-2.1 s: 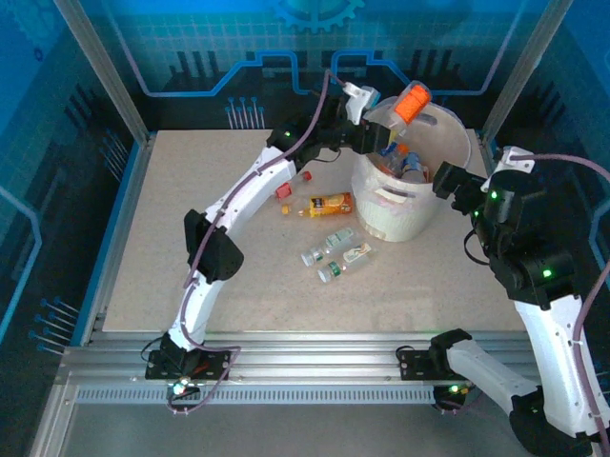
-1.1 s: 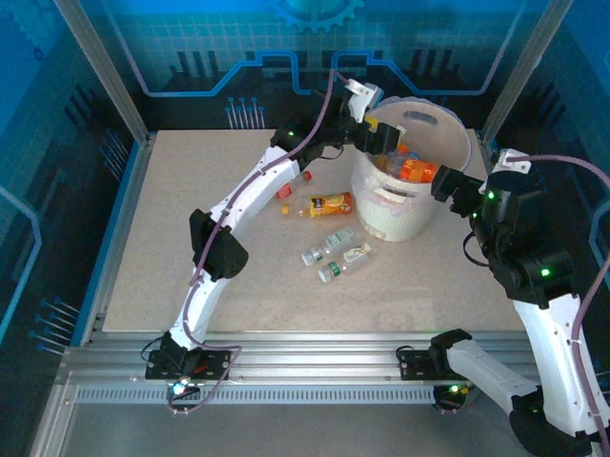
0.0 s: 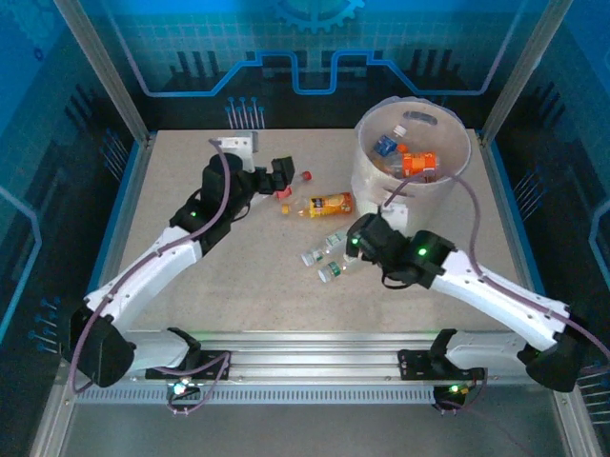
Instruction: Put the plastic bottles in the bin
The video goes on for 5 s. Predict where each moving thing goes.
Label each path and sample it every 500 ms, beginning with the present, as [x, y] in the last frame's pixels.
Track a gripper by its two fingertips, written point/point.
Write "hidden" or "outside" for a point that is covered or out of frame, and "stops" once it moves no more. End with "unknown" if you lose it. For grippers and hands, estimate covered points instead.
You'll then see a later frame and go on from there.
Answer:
clear bottle with cream label and green band: [346, 262] [346, 262] [346, 262] [347, 263] [353, 261] [352, 260] [351, 257] [337, 230] [344, 163] [390, 129] [397, 128]
robot's left gripper: [252, 157]/[287, 158] [223, 168]/[259, 163] [218, 170]/[253, 162] [219, 171]/[253, 163] [220, 172]/[254, 164] [220, 172]/[254, 164] [221, 173]/[254, 164] [219, 174]/[252, 163] stops
robot's right gripper: [359, 237]/[398, 243] [333, 263]/[368, 270] [324, 260]/[358, 268] [329, 263]/[361, 270] [341, 271]/[370, 277] [340, 276]/[362, 280] [351, 279]/[364, 280] [337, 265]/[351, 263] [322, 199]/[336, 195] [381, 154]/[395, 156] [383, 148]/[397, 151]

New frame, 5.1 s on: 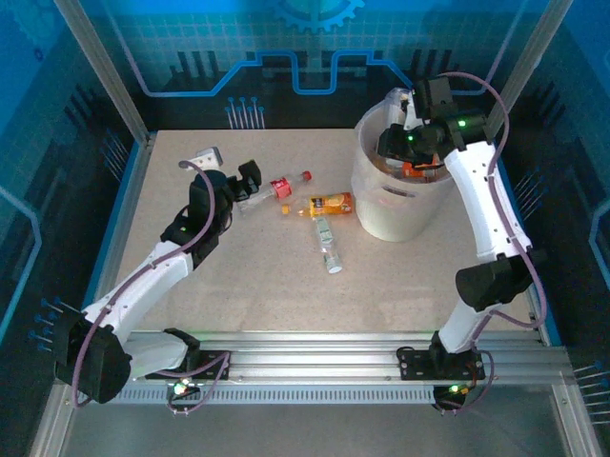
clear bottle with cream label and green band: [396, 129] [392, 133] [387, 138] stops
clear bottle with pale green label: [327, 245] [327, 245] [327, 245] [327, 245] [327, 245] [327, 245] [327, 245] [327, 245] [324, 236] [320, 225] [315, 214]
robot's right gripper: [383, 150]/[397, 153] [383, 151]/[399, 155] [378, 150]/[399, 155] [373, 142]/[394, 146] [339, 160]/[381, 150] [310, 221]/[344, 202] [301, 246]/[331, 228] [310, 245]/[336, 229] [314, 245]/[336, 231] [315, 245]/[329, 235] [306, 213]/[321, 201]

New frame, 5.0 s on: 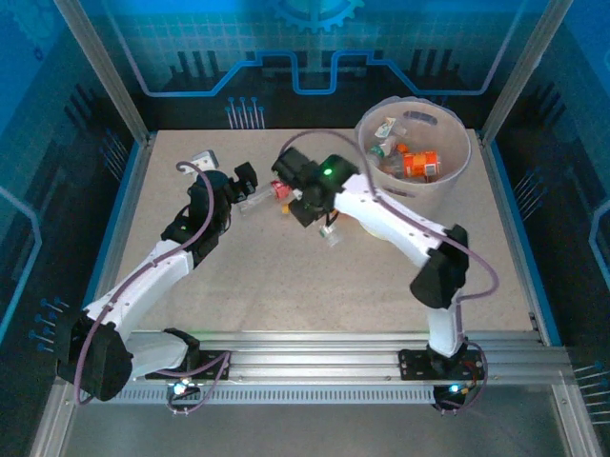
clear bottle with pale green label: [315, 214] hidden [417, 138] [417, 140] hidden hidden hidden hidden hidden [417, 136] [417, 136]
robot's left gripper: [210, 181]/[242, 167] [209, 180]/[241, 166] [208, 180]/[241, 166] [207, 179]/[240, 165] [207, 179]/[240, 165] [207, 179]/[240, 165] [207, 179]/[240, 165] [208, 179]/[240, 165] [232, 160]/[268, 161] [246, 167]/[275, 179] [246, 176]/[273, 189]
robot's right gripper: [306, 214]/[321, 202] [367, 140]/[385, 127] [412, 103]/[432, 91] [415, 118]/[432, 106] [422, 121]/[440, 110] [426, 125]/[443, 114] [414, 138]/[441, 119] [406, 133]/[439, 115] [396, 132]/[440, 120] [402, 152]/[447, 150] [404, 161]/[448, 162]

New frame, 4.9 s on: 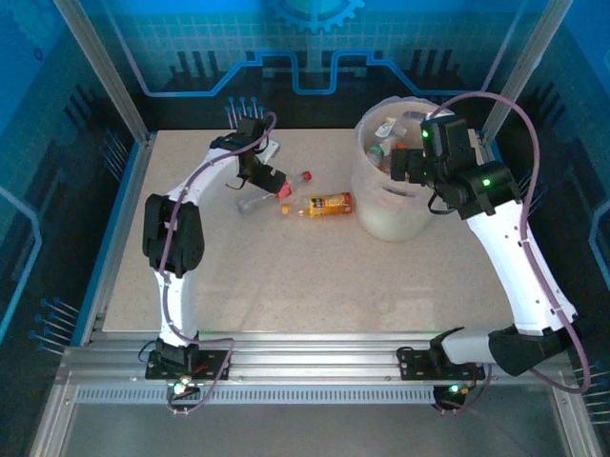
clear bottle with red label and cap: [274, 191] [272, 190] [271, 190] [262, 186] [253, 170] [266, 154] [292, 140] [321, 136] [345, 148] [359, 158] [364, 160]
robot's left gripper: [248, 172]/[275, 185] [247, 184]/[273, 197] [249, 192]/[273, 204] [244, 195]/[259, 201] [245, 191]/[257, 195] [242, 166]/[256, 169] [281, 153]/[295, 158] [316, 155]/[328, 163] [344, 170]/[354, 179] [355, 177]/[364, 188] [360, 182]/[368, 194]
robot's right gripper: [403, 160]/[447, 161] [404, 162]/[447, 164] [403, 165]/[446, 167] [401, 166]/[444, 168] [391, 166]/[432, 168] [385, 164]/[425, 166] [377, 158]/[415, 158] [372, 143]/[407, 136] [366, 136]/[401, 129] [363, 132]/[398, 124] [363, 123]/[381, 118]

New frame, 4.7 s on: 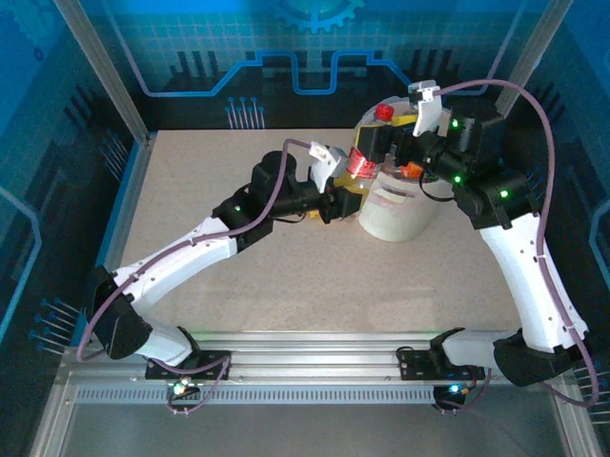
clear bottle with red label and cap: [362, 160] [365, 160] [383, 135] [406, 98] [403, 96] [400, 103] [400, 104] [400, 106] [400, 115] [400, 129] [400, 138]
robot's left gripper: [359, 181]/[367, 192] [360, 182]/[369, 193] [343, 167]/[368, 194] [311, 159]/[343, 183] [285, 157]/[320, 173] [274, 158]/[309, 171] [269, 159]/[305, 172] stops
robot's right gripper: [360, 130]/[392, 122] [367, 120]/[375, 118] [378, 96]/[388, 93] [409, 43]/[423, 41] [404, 39]/[417, 38] [409, 58]/[421, 58] [410, 55]/[422, 54] [402, 57]/[421, 55] [409, 63]/[421, 61] [409, 89]/[424, 87] [396, 115]/[419, 112]

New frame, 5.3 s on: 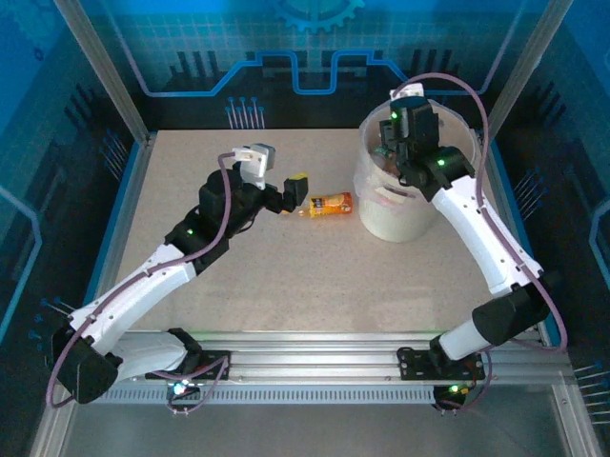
clear bottle with wide orange label: [412, 169] [412, 169] [412, 169] [412, 169] hidden hidden hidden [428, 152] [430, 150] [433, 147] [437, 144]
clear bottle with cream label and green band: [386, 143] [386, 143] [386, 143] hidden hidden hidden hidden [399, 130] hidden hidden hidden
clear bottle with red label and cap: hidden hidden hidden hidden [418, 135] [420, 132] [423, 127] [427, 121] [429, 118] [431, 117] [434, 115]
white plastic bin: [415, 170] [415, 170] [415, 170] [414, 170] [414, 169] [416, 167] [420, 163] [424, 159] [427, 156] stops
robot's right gripper: [394, 124]/[423, 121] [390, 137]/[416, 132] [389, 136]/[415, 132] [377, 148]/[410, 142] [391, 158]/[417, 153] [412, 136]/[425, 134] [420, 97]/[435, 96] [428, 102]/[439, 102] [435, 103]/[446, 103] [415, 117]/[430, 114] [385, 134]/[410, 126]

